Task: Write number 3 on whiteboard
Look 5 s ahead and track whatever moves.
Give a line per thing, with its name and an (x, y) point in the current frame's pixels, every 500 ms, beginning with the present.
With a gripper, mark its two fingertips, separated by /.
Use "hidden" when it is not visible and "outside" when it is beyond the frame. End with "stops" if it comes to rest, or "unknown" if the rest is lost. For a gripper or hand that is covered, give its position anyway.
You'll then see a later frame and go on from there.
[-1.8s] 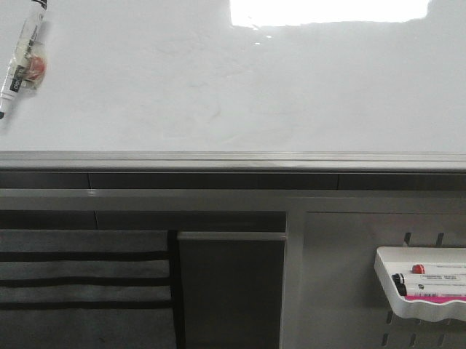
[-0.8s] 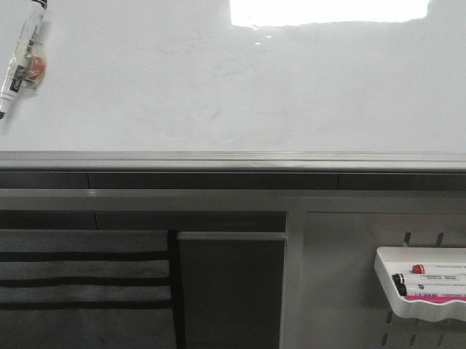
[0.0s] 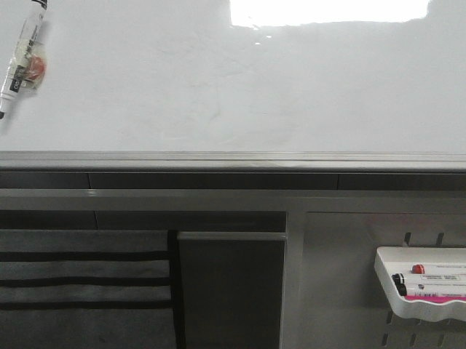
white marker with taped red magnet: (23, 58) (23, 58) (23, 58) (23, 58) (23, 58) (23, 58) (23, 58) (15, 45) (26, 37) (110, 54) (135, 52)
left gripper: outside outside outside outside outside outside (41, 104)/(35, 71) (24, 88)/(20, 47) (18, 81)/(13, 33) (75, 122)/(66, 72) (98, 125)/(91, 70)
right gripper: outside outside outside outside outside outside outside outside outside (427, 8)/(436, 26) (256, 25)/(294, 20)

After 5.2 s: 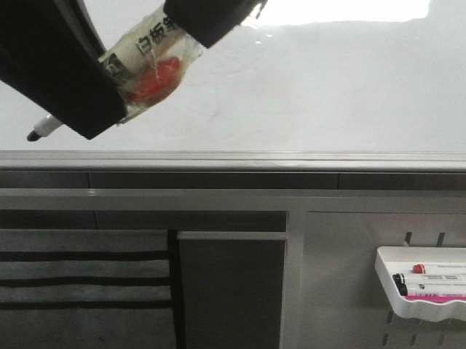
white marker with taped red magnet: (146, 51) (147, 51) (160, 47) (375, 25) (328, 14) (281, 4) (266, 20) (272, 52) (270, 89) (232, 61) (258, 0)
left gripper: (107, 126)/(100, 69) (108, 126)/(100, 69) (121, 113)/(119, 60) outside outside outside outside outside outside outside (66, 68)/(67, 30)
right gripper: (187, 31)/(237, 18) (186, 47)/(222, 33) (193, 47)/(227, 31) (396, 14)/(415, 15) outside outside outside outside (274, 81)/(293, 88) (230, 69)/(249, 76) outside

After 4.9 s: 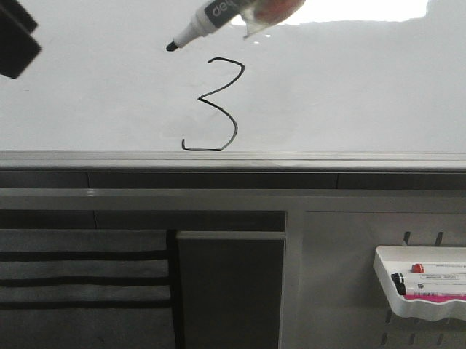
white marker with taped red magnet: (256, 0) (264, 0) (279, 4) (265, 5) (208, 2) (151, 0) (83, 24) (14, 48) (0, 55) stops
left gripper: (28, 64)/(32, 28) (218, 82)/(206, 40) (235, 75)/(223, 34) (228, 62)/(217, 26) (186, 42)/(178, 14) (143, 22)/(138, 2) (81, 46)/(78, 28) (18, 71)/(19, 54) (2, 77)/(3, 64) outside outside

